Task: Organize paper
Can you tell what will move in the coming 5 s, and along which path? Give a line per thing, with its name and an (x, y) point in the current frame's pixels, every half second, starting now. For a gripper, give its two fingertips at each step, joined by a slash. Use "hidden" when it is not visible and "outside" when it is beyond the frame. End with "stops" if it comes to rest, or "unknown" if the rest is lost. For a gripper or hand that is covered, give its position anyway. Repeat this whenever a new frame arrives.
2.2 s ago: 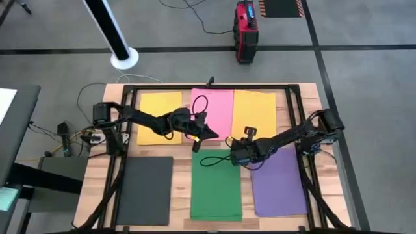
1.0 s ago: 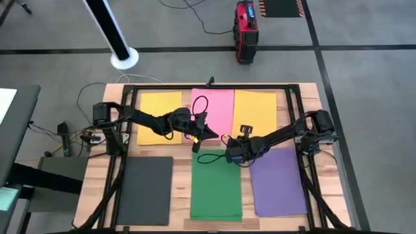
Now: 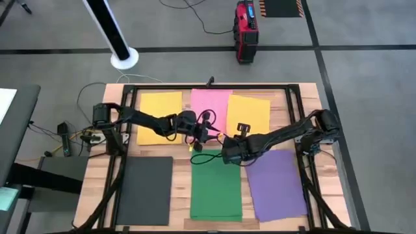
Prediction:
yellow paper sheet: (248, 122) (242, 122) (240, 123) (238, 122) (229, 120) (207, 118) (177, 117) (165, 116) (160, 115) stops
left gripper: (218, 138)/(220, 131) (218, 136)/(221, 129) (219, 136)/(221, 129) (219, 135)/(220, 130) (213, 133)/(213, 131) (195, 135)/(195, 133) (171, 135)/(171, 133) (161, 135)/(161, 133) (158, 135)/(158, 133) (158, 136)/(157, 131) (170, 133)/(169, 126)

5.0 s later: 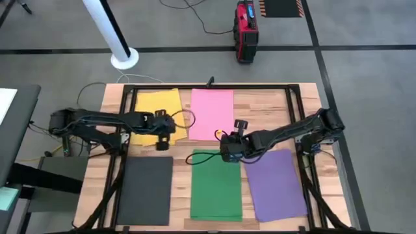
left gripper: (170, 133)/(169, 126) (183, 128)/(183, 124) (182, 127)/(182, 124) (183, 127)/(183, 125) (177, 128)/(177, 126) stops
right gripper: (230, 151)/(233, 140) (240, 150)/(244, 139) (245, 149)/(248, 138) (245, 149)/(248, 138) (245, 149)/(248, 138) (246, 150)/(248, 141) (248, 157)/(248, 153) (248, 158)/(248, 155) (248, 160)/(248, 157) (248, 162)/(248, 159) (249, 165)/(248, 163)

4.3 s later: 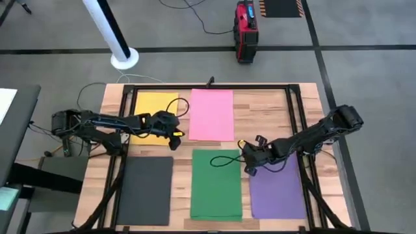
left gripper: (176, 127)/(176, 125) (176, 127)/(176, 125) (176, 127)/(176, 125) (176, 127)/(176, 125) (176, 127)/(176, 125) (183, 129)/(183, 127) (191, 131)/(191, 130) (198, 134)/(198, 133) stops
right gripper: (248, 161)/(248, 158) (249, 164)/(248, 161) (249, 167)/(248, 164) (248, 174)/(247, 172) (247, 177)/(246, 175) (242, 169)/(241, 167) (236, 159)/(235, 157) (229, 149)/(229, 146) (229, 151)/(229, 149) stops

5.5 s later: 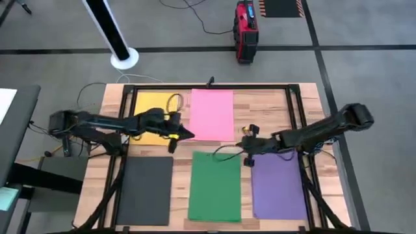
left gripper: (194, 136)/(194, 135) (170, 129)/(170, 128) (165, 127)/(165, 126) (163, 127)/(163, 125) (163, 125)/(163, 124) (162, 122)/(162, 121) (161, 120)/(161, 119) stops
right gripper: (235, 145)/(235, 144) (246, 131)/(246, 129) (255, 125)/(255, 123) (260, 128)/(260, 126) (261, 131)/(261, 130) (259, 131)/(259, 129) (259, 125)/(259, 124) stops

